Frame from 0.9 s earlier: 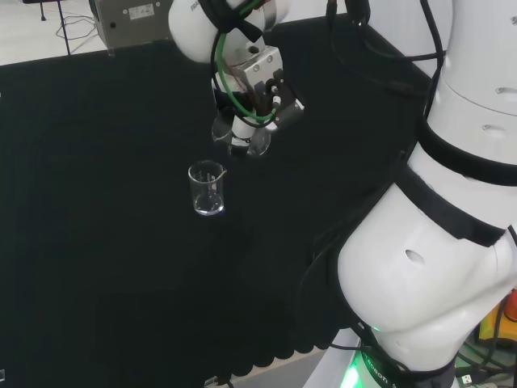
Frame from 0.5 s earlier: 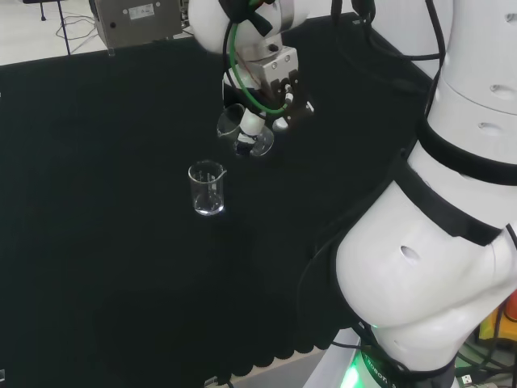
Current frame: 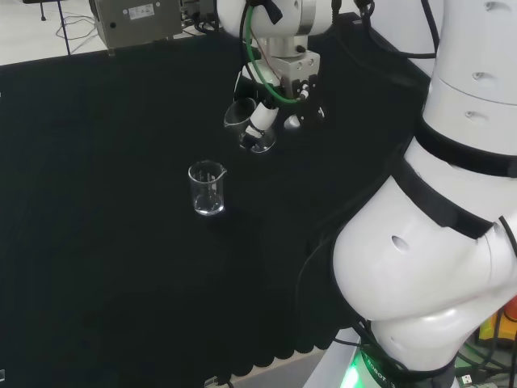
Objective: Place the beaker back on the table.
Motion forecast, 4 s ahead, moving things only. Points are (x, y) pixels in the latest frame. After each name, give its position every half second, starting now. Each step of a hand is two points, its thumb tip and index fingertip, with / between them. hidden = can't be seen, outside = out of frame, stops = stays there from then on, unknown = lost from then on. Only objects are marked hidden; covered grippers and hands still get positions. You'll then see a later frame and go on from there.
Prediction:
clear glass beaker: (250, 126) (252, 122) (251, 129) (252, 136) stops
five-fingered robot hand: (246, 145)/(239, 104) (249, 140)/(242, 103) (247, 145)/(242, 111) (248, 151)/(244, 117) (250, 153)/(246, 121) (251, 155)/(248, 122) (252, 155)/(246, 120) (253, 153)/(243, 110) (255, 143)/(243, 99)

